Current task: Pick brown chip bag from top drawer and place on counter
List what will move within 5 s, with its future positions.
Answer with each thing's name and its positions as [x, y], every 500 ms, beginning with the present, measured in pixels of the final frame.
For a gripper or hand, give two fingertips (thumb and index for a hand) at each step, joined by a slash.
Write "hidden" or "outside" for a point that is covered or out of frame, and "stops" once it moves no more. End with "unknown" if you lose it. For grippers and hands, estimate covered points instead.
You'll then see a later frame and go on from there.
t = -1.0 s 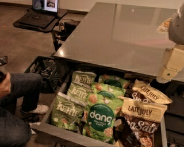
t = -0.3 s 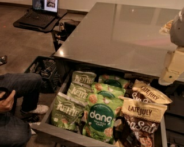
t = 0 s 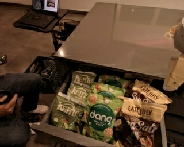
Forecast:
robot gripper: [167, 90]/[165, 36] [171, 98]/[167, 45] [173, 103]/[170, 51] [176, 123]/[171, 66] [179, 144]/[172, 82] [170, 146]/[164, 86] [161, 146]/[157, 90] [153, 143]/[145, 89] [145, 139]/[134, 89] [143, 136]/[133, 89] [143, 136]/[133, 90]
human hand: [16, 94]/[7, 96] [16, 95]/[8, 97] [18, 78]/[11, 82] [15, 76]/[9, 80] [12, 73]/[7, 78] [20, 73]/[15, 77] [28, 72]/[22, 76] [32, 75]/[26, 79] [35, 78]/[29, 81] [33, 82]/[28, 84] [28, 82]/[22, 85]

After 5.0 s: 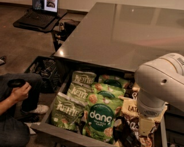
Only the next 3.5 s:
brown Late July chip bag: [141, 126] [141, 127] [141, 128] [145, 125] [154, 120] [152, 115] [150, 110] [149, 107]
robot gripper: [143, 136]/[133, 90] [144, 128]/[138, 102] [144, 121]/[143, 115] [151, 117]/[150, 112] [165, 113]/[164, 109] [164, 107]/[163, 102] [164, 100]/[163, 95] [163, 95]/[162, 90]
human hand: [28, 82]/[22, 85] [22, 80]/[15, 82] [16, 78]/[7, 79] [9, 80]/[2, 82] outside outside outside outside

